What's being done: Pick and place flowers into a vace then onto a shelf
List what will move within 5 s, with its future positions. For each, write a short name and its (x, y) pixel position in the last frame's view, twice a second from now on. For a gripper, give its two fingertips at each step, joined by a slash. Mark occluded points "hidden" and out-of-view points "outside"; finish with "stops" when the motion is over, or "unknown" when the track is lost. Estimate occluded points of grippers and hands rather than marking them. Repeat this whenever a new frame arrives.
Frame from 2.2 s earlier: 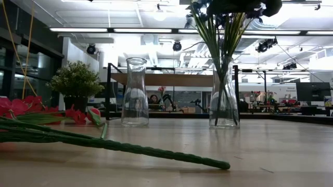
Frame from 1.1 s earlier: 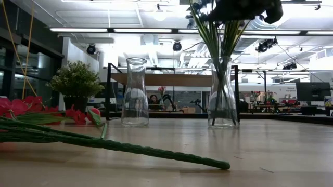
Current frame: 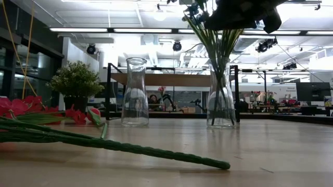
purple flower bunch: (226, 42) (226, 40) (226, 44) (226, 46) (227, 48) stops
robot's left gripper: outside outside outside outside outside outside outside outside outside outside (63, 15)/outside
robot's right gripper: (207, 25)/(211, 27) (209, 22)/(212, 24) (209, 32)/(213, 34) (207, 32)/(211, 36) (206, 34)/(210, 38) (206, 24)/(210, 30) outside outside outside outside outside

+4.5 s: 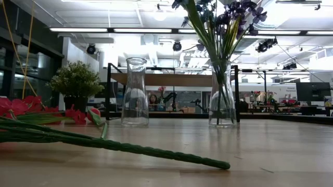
red flower bunch: (37, 114) (37, 114) (37, 114) (37, 114) (37, 114) (37, 114) (37, 114) (38, 114) (38, 114) (44, 114) (39, 109)
robot's left gripper: outside (63, 15)/outside (35, 35)/(56, 24) outside/(9, 43) outside outside outside outside/(6, 134) outside/(15, 133) outside/(13, 132) outside

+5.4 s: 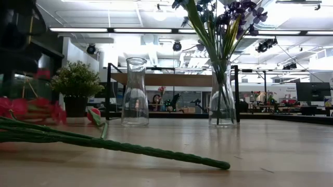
red flower bunch: (25, 101) (55, 46) (88, 14) (106, 2) (112, 4) (119, 6) (123, 11) (127, 16) (130, 22) (131, 25) (133, 28)
robot's left gripper: outside (28, 45)/(32, 45) (89, 11)/(92, 9) outside (115, 8)/(117, 6) (119, 13)/(121, 11) (125, 17)/(127, 15) (128, 24)/(130, 22) (130, 29)/(132, 28) (130, 33)/(133, 31) (130, 38)/(136, 34)

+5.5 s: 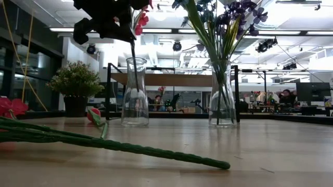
red flower bunch: (134, 31) (139, 45) (141, 54) stops
robot's left gripper: (131, 41)/(137, 38) (131, 46)/(140, 41) (128, 53)/(143, 44) (121, 50)/(140, 38) (93, 61)/(117, 41) outside outside outside (119, 66)/(176, 48) (71, 87)/(117, 75) (89, 91)/(113, 81)

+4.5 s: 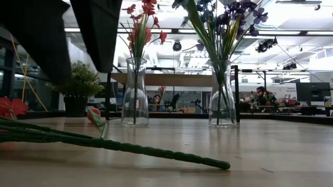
red flower bunch with thick green stem: (65, 137) (65, 137) (65, 137) (65, 137) (65, 140) (64, 144) (63, 148) (57, 118) (49, 74) hidden hidden
robot's left gripper: (71, 87)/(117, 75) (89, 91)/(113, 81) (107, 89)/(119, 81) (102, 117)/(112, 118) (92, 137)/(91, 149) (88, 150)/(80, 165) (88, 165)/(87, 168) (54, 143)/(52, 145) (82, 59)/(80, 57) outside outside

